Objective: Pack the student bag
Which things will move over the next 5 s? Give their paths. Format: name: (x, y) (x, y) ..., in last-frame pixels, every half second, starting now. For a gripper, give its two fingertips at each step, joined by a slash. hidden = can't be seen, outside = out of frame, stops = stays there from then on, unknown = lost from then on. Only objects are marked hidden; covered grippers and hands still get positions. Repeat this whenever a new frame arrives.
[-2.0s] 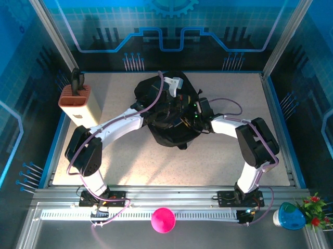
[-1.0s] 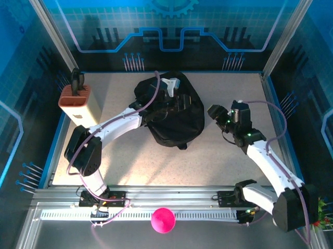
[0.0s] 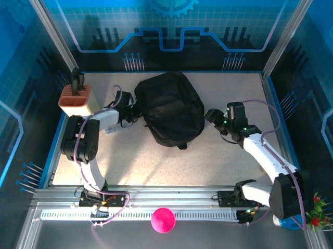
black backpack: (170, 108) (171, 108) (173, 107) (178, 105) (178, 105) (180, 105) stops
robot's left gripper: (142, 116)/(145, 112) (147, 113)/(147, 113) (151, 108)/(151, 108) (162, 115)/(162, 115) (165, 116)/(165, 116) stops
robot's right gripper: (207, 115)/(215, 123) (201, 123)/(208, 129) (201, 118)/(204, 120) (211, 98)/(219, 102) (193, 116)/(203, 121) (176, 127)/(185, 133) (174, 123)/(181, 129) (177, 124)/(180, 127) (185, 127)/(185, 127) (198, 133)/(198, 133) (206, 131)/(206, 131)

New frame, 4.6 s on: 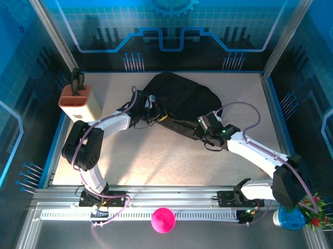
black backpack: (182, 105) (182, 105) (182, 105) (178, 103) (178, 103) (179, 101) (171, 101) (166, 102) (165, 102) (165, 102) (174, 101)
robot's left gripper: (166, 115)/(166, 115) (168, 116)/(168, 115) (165, 115)/(165, 115) (158, 108)/(158, 108) (156, 110)/(156, 110) (157, 108)/(158, 108) (139, 113)/(148, 107) (146, 131)/(153, 121) (153, 128)/(155, 124) (154, 128)/(155, 127) (160, 120)/(161, 119)
robot's right gripper: (200, 133)/(200, 134) (207, 131)/(207, 131) (189, 130)/(189, 130) (200, 129)/(200, 129) (208, 129)/(208, 129) (209, 125)/(209, 125) (183, 118)/(183, 118) (159, 127)/(160, 127) (161, 131)/(161, 131) (185, 133)/(185, 133) (192, 126)/(192, 126)

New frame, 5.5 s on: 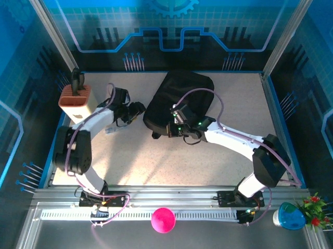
black backpack: (178, 103) (178, 103) (177, 103) (177, 103) (177, 104) (179, 113) stops
robot's left gripper: (137, 118)/(144, 111) (148, 127)/(154, 120) (154, 128)/(154, 127) (153, 129)/(154, 129) (155, 132)/(156, 132) (146, 146)/(155, 142) (159, 116)/(171, 115) (183, 106)/(190, 107) (189, 109)/(192, 109) (189, 109)/(190, 109) (178, 107)/(178, 107)
robot's right gripper: (170, 129)/(170, 129) (164, 129)/(164, 129) (181, 132)/(181, 132) (197, 122)/(198, 122) (202, 116)/(202, 116) (206, 124)/(213, 124) (208, 113)/(219, 118) (207, 112)/(218, 117) (205, 110)/(214, 115) (207, 114)/(215, 118) (210, 113)/(217, 116)

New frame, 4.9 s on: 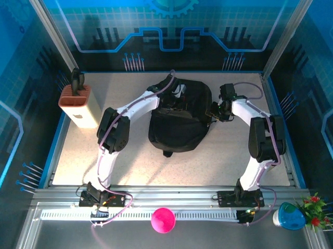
small clear plastic case: hidden (116, 128) (116, 128) (116, 128) (116, 129) (116, 130) (116, 131) (117, 130) (124, 127) (140, 121) (157, 115)
robot's left gripper: (184, 108)/(184, 108) (156, 111)/(156, 111) (134, 115)/(147, 111) (118, 123)/(130, 117) (121, 124)/(132, 119) (118, 135)/(130, 129) (109, 131)/(123, 127) (110, 130)/(121, 128) (115, 129)/(121, 128) (140, 117)/(145, 113) (153, 112)/(157, 107)
robot's right gripper: (209, 114)/(216, 118) (209, 104)/(216, 107) (203, 97)/(214, 101) (189, 108)/(200, 111) (186, 109)/(198, 112) (185, 109)/(196, 112) (183, 108)/(196, 111) (183, 107)/(196, 111) (183, 107)/(196, 111) (163, 114)/(174, 115) (154, 117)/(162, 118)

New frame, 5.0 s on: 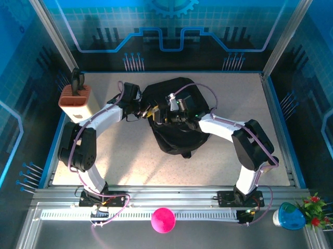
small clear plastic case: (157, 115) (161, 111) (189, 99) (188, 106) (186, 117) (184, 124) stops
robot's left gripper: (153, 112)/(157, 107) (150, 110)/(157, 101) (162, 103)/(169, 99) (168, 113)/(172, 112) (171, 123)/(173, 122) (170, 122)/(173, 122) (167, 120)/(171, 121) (167, 113)/(174, 118) (167, 114)/(174, 121) (171, 114)/(173, 116) (169, 112)/(171, 113)
robot's right gripper: (154, 117)/(162, 118) (163, 115)/(165, 115) (190, 104)/(192, 105) (194, 110)/(196, 111) (182, 119)/(185, 120) (185, 128)/(187, 130) stops

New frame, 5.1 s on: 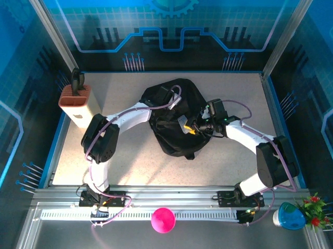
small clear plastic case: (184, 124) (181, 120) (183, 121) (184, 122) (185, 123) (186, 123) (186, 124) (185, 124) (180, 116) (179, 113) (178, 113)
robot's right gripper: (185, 127)/(187, 129) (182, 123)/(184, 125) (182, 122)/(184, 124) (186, 123)/(187, 125) (186, 126)/(188, 128) (186, 126)/(188, 128) (187, 127)/(189, 129) (187, 127)/(189, 129) (181, 119)/(183, 121) (185, 116)/(189, 121) (182, 117)/(183, 118)

